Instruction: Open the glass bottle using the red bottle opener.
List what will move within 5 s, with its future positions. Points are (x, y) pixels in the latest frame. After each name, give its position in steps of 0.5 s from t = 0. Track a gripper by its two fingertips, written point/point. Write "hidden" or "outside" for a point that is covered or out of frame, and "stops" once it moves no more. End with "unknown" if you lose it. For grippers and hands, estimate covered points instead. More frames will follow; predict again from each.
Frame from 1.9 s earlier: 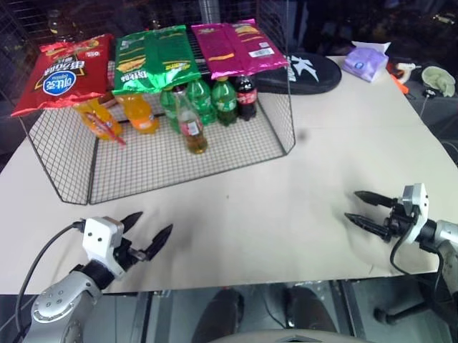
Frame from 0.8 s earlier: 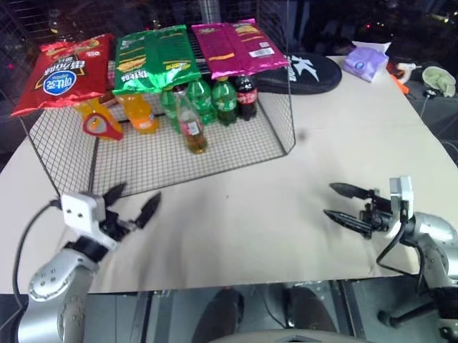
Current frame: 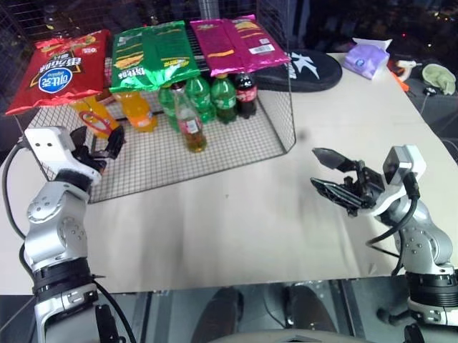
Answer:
red bottle opener: (99, 124) (99, 124) (99, 126) (100, 128) (102, 129) (104, 130) (127, 134) (203, 160) (239, 175) (240, 179) (240, 182)
left gripper: (86, 126)/(122, 126) (89, 124)/(127, 121) (95, 119)/(122, 116) (97, 119)/(118, 116) (100, 119)/(114, 115) (103, 120)/(113, 114) (127, 122)/(136, 117) (207, 150)/(218, 148) (246, 164)/(257, 165) (248, 167)/(259, 170) (253, 167)/(258, 174)
right gripper: (312, 149)/(310, 179) (312, 155)/(308, 184) (311, 156)/(307, 185) (311, 158)/(305, 186) (310, 159)/(304, 188) (310, 161)/(303, 189) (302, 162)/(293, 189) (262, 171)/(253, 195) (238, 195)/(233, 220) (237, 200)/(234, 213) (235, 203)/(233, 208)

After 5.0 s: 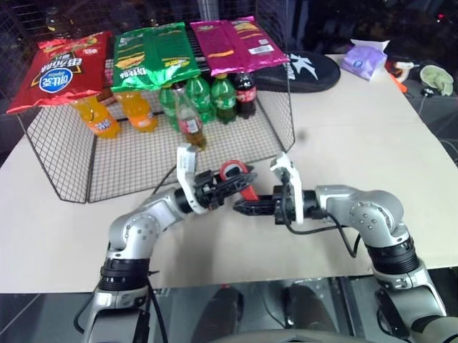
red bottle opener: (240, 182) (292, 158) (333, 136) (329, 135) (329, 135) (328, 136) (326, 135) (324, 135) (318, 136) (316, 136) (304, 137)
glass bottle with amber liquid: (190, 121) (191, 121) (191, 121) (190, 121) (190, 124) (188, 131) (200, 148) (213, 164) (218, 171) stops
red metal bottle cap: (177, 86) (179, 86) (179, 86) (178, 86) (177, 90) (174, 101) (189, 119) (204, 137) (211, 144) stops
left gripper: (253, 167)/(258, 174) (211, 154)/(224, 162) (169, 124)/(195, 128) (177, 109)/(200, 113) (181, 115)/(206, 120) (183, 126)/(210, 132) (196, 141)/(224, 149) (208, 156)/(238, 166) (208, 148)/(240, 165) (205, 146)/(237, 167) (206, 148)/(230, 162)
right gripper: (235, 203)/(233, 208) (283, 174)/(280, 177) (321, 147)/(317, 150) (318, 146)/(313, 149) (318, 145)/(313, 147) (318, 144)/(313, 147) (316, 144)/(311, 147) (315, 144)/(310, 147) (309, 144)/(304, 148) (307, 145)/(302, 148) (297, 144)/(292, 148)

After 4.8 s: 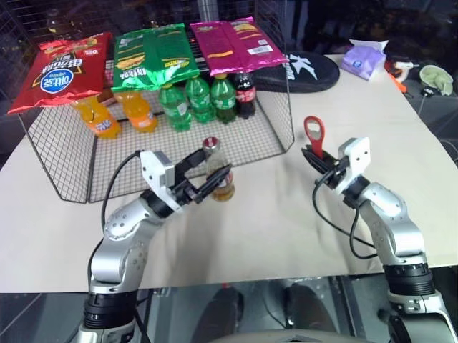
red bottle opener: (315, 136) (287, 137) (255, 140) (231, 143) (228, 143) (224, 141) (225, 128) (233, 99) (235, 115) (234, 120) (232, 114)
left gripper: (206, 148)/(232, 164) (207, 147)/(226, 159) (208, 147)/(223, 156) (208, 147)/(223, 156) (207, 147)/(223, 156) (207, 146)/(223, 155) (210, 146)/(224, 154) (209, 145)/(224, 154) (206, 145)/(222, 154) (205, 144)/(221, 153) (205, 147)/(228, 160)
right gripper: (306, 145)/(301, 149) (283, 142)/(277, 148) (255, 140)/(251, 147) (235, 137)/(233, 146) (232, 132)/(233, 144) (229, 127)/(230, 138) (228, 108)/(229, 114) (235, 76)/(237, 83) (236, 96)/(238, 103) (236, 101)/(238, 109) (237, 93)/(238, 102)

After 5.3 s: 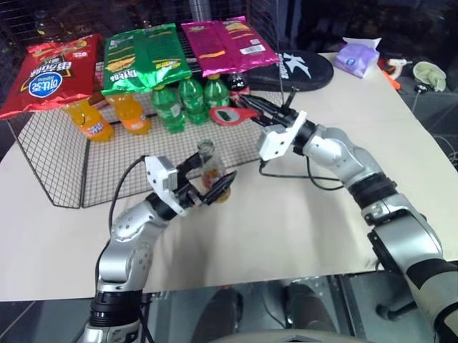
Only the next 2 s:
red bottle opener: (233, 115) (244, 116) (284, 150) (298, 183) (314, 187)
left gripper: (203, 152)/(237, 171) (203, 154)/(235, 172) (197, 166)/(221, 187) (180, 192)/(204, 210) (162, 203)/(188, 220)
right gripper: (238, 95)/(240, 104) (248, 101)/(247, 112) (281, 155)/(275, 163) (297, 194)/(287, 210) (335, 196)/(325, 219)

